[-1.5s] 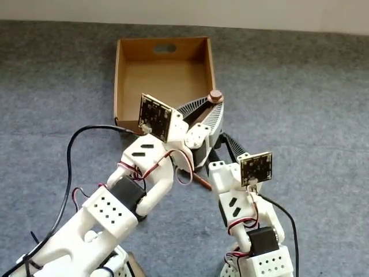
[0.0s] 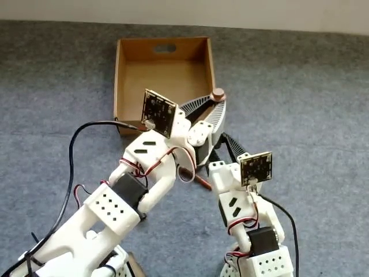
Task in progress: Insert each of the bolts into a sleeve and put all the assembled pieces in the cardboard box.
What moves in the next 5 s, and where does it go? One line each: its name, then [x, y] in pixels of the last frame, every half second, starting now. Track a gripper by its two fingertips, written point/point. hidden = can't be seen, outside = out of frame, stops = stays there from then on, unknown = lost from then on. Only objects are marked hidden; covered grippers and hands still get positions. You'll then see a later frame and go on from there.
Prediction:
copper bolt: [217, 109] [216, 109] [216, 109] [216, 110] [217, 110] [219, 111] [219, 113] [218, 118] [216, 122] [219, 130] [218, 134]
left gripper: [213, 98]/[224, 101] [212, 99]/[223, 101] [211, 99]/[221, 102] [211, 99]/[222, 102] [213, 100]/[224, 103] [216, 101]/[225, 104] [216, 103]/[226, 106] [214, 109]/[224, 112] [212, 115]/[222, 117] [214, 122]/[231, 125] [213, 122]/[233, 128]

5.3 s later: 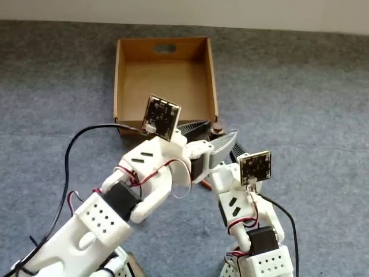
copper bolt: [217, 139] [217, 139] [217, 147] [227, 146] [224, 96] [197, 75] [193, 87] [199, 100] [201, 102] stops
black sleeve: [216, 140] [216, 140] [215, 147] [227, 146] [224, 95] [196, 72] hidden hidden hidden hidden [203, 98]
left gripper: [210, 122]/[236, 132] [172, 104]/[190, 104] [123, 128]/[131, 128] [118, 152]/[126, 153] [119, 162]/[127, 163] [120, 164]/[128, 166] stops
right gripper: [208, 137]/[224, 135] [208, 137]/[224, 135] [207, 145]/[222, 143] [219, 144]/[234, 141] [216, 96]/[231, 95] [190, 75]/[203, 73] [187, 86]/[199, 84] [193, 96]/[205, 95] [192, 99]/[208, 97] [190, 88]/[208, 87] [197, 72]/[216, 70]

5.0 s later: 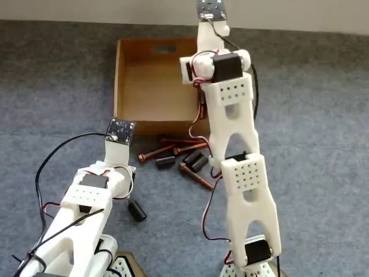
left gripper: [121, 165]/[129, 166] [121, 165]/[129, 166] [120, 165]/[128, 166] [88, 159]/[96, 158] [62, 156]/[71, 153] [55, 157]/[63, 153] [48, 158]/[56, 154] [52, 157]/[60, 153] [58, 155]/[66, 151] [80, 155]/[89, 154] [80, 155]/[89, 154]
right gripper: [197, 72]/[216, 70] [220, 51]/[239, 50] [197, 124]/[213, 119] [164, 179]/[178, 170] [145, 200]/[157, 190] [139, 207]/[150, 197] [133, 214]/[143, 205] [174, 198]/[185, 192] [227, 176]/[239, 174] [235, 189]/[248, 188] [234, 190]/[247, 189]

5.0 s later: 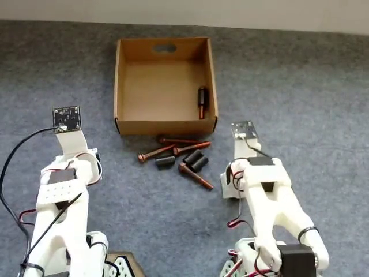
copper bolt: [156, 153] [156, 153] [156, 153] [156, 153] [156, 153] [155, 154] [149, 155] [145, 167] [143, 183] [142, 190] [142, 190]
left gripper: [80, 155]/[89, 154] [80, 155]/[89, 154] [111, 158]/[122, 159] [126, 160]/[139, 160] [132, 159]/[146, 158] [134, 158]/[147, 156] [130, 156]/[140, 155] [127, 162]/[137, 163] [127, 170]/[137, 174] [128, 172]/[140, 175] [132, 179]/[147, 180]
right gripper: [234, 190]/[247, 189] [235, 190]/[248, 189] [238, 181]/[251, 180] [239, 177]/[253, 176] stops

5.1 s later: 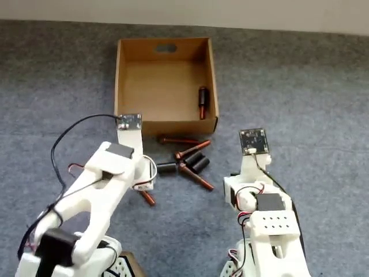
black sleeve: hidden hidden hidden hidden hidden hidden [226, 155] [222, 131] [218, 135] stops
copper bolt: [142, 190] [141, 186] [128, 180] [130, 176] [131, 175] [133, 150] [135, 122] [152, 88] [200, 94] [214, 99] [218, 105]
left gripper: [133, 181]/[148, 181] [131, 180]/[147, 181] [127, 169]/[136, 171] [128, 165]/[137, 168] [130, 165]/[139, 167] [129, 139]/[140, 141] [129, 111]/[140, 112] [145, 75]/[159, 75] [193, 80]/[209, 83] [208, 85]/[221, 88] [213, 91]/[225, 95]
right gripper: [239, 178]/[253, 177] [239, 178]/[252, 177] [239, 178]/[252, 177] [239, 178]/[252, 177] [239, 178]/[252, 177] [229, 166]/[243, 164] [219, 153]/[234, 150] [214, 129]/[231, 126] [210, 132]/[227, 129] stops

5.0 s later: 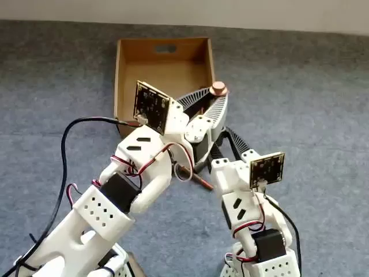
black sleeve: [219, 135] [219, 136] hidden hidden hidden hidden [223, 136] [221, 137] [221, 136] [231, 120] [205, 81]
copper bolt: [218, 105] [218, 106] [220, 107] [221, 108] [223, 110] [224, 121] [224, 128] [221, 138] [221, 137] [231, 121] [205, 83]
left gripper: [213, 92]/[225, 95] [213, 93]/[225, 96] [215, 94]/[227, 98] [217, 96]/[229, 100] [219, 98]/[231, 102] [220, 111]/[231, 116] [220, 119]/[232, 126] [205, 107]/[220, 113] [159, 104]/[165, 103] [105, 150]/[113, 151] [106, 158]/[114, 159]
right gripper: [211, 132]/[228, 129] [210, 133]/[227, 130] [211, 133]/[228, 130] [212, 133]/[228, 130] [213, 133]/[230, 130] [214, 133]/[230, 131] [215, 134]/[231, 131] [213, 134]/[231, 132] [213, 133]/[231, 130] [220, 117]/[242, 114] [197, 81]/[213, 79]

